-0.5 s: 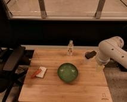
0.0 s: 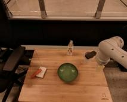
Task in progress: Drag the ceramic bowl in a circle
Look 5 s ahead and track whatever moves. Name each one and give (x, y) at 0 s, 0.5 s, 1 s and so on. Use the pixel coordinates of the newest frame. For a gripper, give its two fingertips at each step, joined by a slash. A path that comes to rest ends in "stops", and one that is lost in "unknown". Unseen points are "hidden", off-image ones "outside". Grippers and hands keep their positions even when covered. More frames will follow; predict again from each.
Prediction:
robot's right gripper: (97, 72)/(94, 60) (97, 71)/(94, 60) (97, 71)/(94, 60) (97, 71)/(94, 60) (92, 71)/(88, 60) (88, 71)/(83, 61) (86, 71)/(80, 61) (85, 72)/(74, 65) (82, 74)/(72, 67) (82, 74)/(72, 68) (81, 75)/(72, 69)

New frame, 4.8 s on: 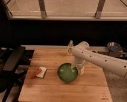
green ceramic bowl: (68, 73) (68, 73) (68, 72) (68, 72) (68, 72) (68, 72) (68, 71) (67, 71) stops
robot's right gripper: (81, 75)/(71, 68) (83, 77)/(73, 70) (82, 81)/(72, 75) (81, 80)/(72, 74) (80, 79)/(71, 74) (80, 79)/(71, 73) (81, 81)/(70, 74) (78, 80)/(71, 75) (76, 78)/(73, 76) (76, 76)/(73, 75) (76, 75)/(73, 74)

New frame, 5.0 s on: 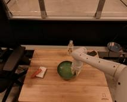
green ceramic bowl: (67, 70) (67, 71) (68, 71) (68, 72) (68, 73) (68, 73) (68, 74) (68, 74) (68, 75) (69, 75) (69, 76)
robot's right gripper: (76, 75)/(73, 74) (75, 74)/(72, 73) (74, 74)/(71, 72) (77, 72)/(74, 70) (85, 74)/(82, 72) (82, 74)/(79, 72) (78, 74)/(75, 72) (77, 73)/(74, 72) (84, 81)/(80, 79) (84, 87)/(80, 85) (78, 83)/(74, 81)

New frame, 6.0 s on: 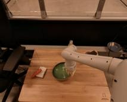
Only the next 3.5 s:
green ceramic bowl: (62, 71) (64, 70) (66, 68) (68, 67) (69, 65) (67, 66) (70, 67) (80, 72)
robot's right gripper: (72, 76)/(69, 75) (71, 72)/(68, 70) (78, 68)/(75, 66) (82, 70)/(79, 68) (79, 71)/(75, 69) (76, 71)/(72, 69) (80, 73)/(77, 71) (91, 80)/(87, 78)

